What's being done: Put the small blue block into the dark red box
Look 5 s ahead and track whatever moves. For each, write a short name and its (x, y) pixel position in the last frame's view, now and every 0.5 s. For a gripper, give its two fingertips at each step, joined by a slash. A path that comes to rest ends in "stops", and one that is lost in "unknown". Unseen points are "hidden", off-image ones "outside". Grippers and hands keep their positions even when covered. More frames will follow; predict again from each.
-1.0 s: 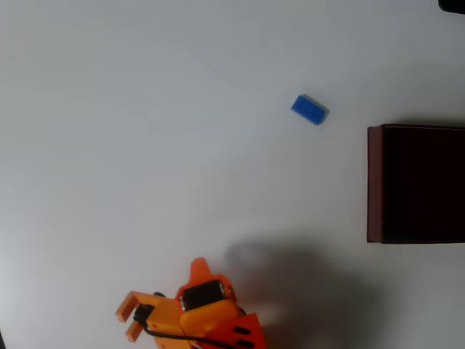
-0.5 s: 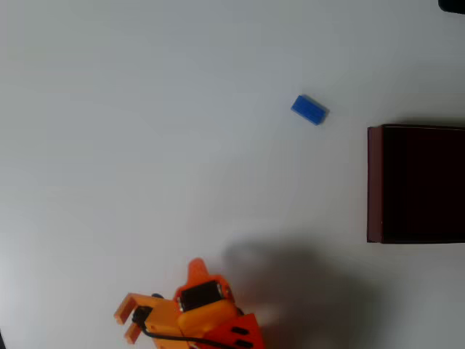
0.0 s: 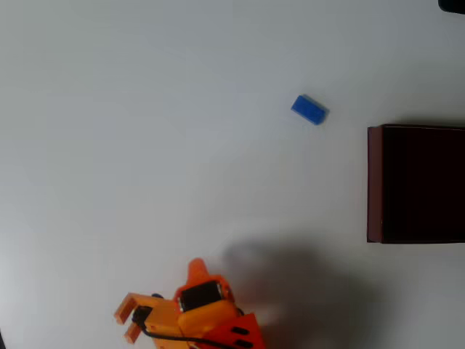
orange robot gripper: (196, 259)/(198, 265) (208, 247)/(206, 254) (258, 161)/(254, 172) (283, 133)/(276, 155) (308, 106)/(298, 138) (317, 96)/(307, 128) (315, 99)/(306, 123) (312, 103)/(306, 118) (349, 135)/(342, 149) (410, 185)/(399, 199) (381, 198)/(370, 223)

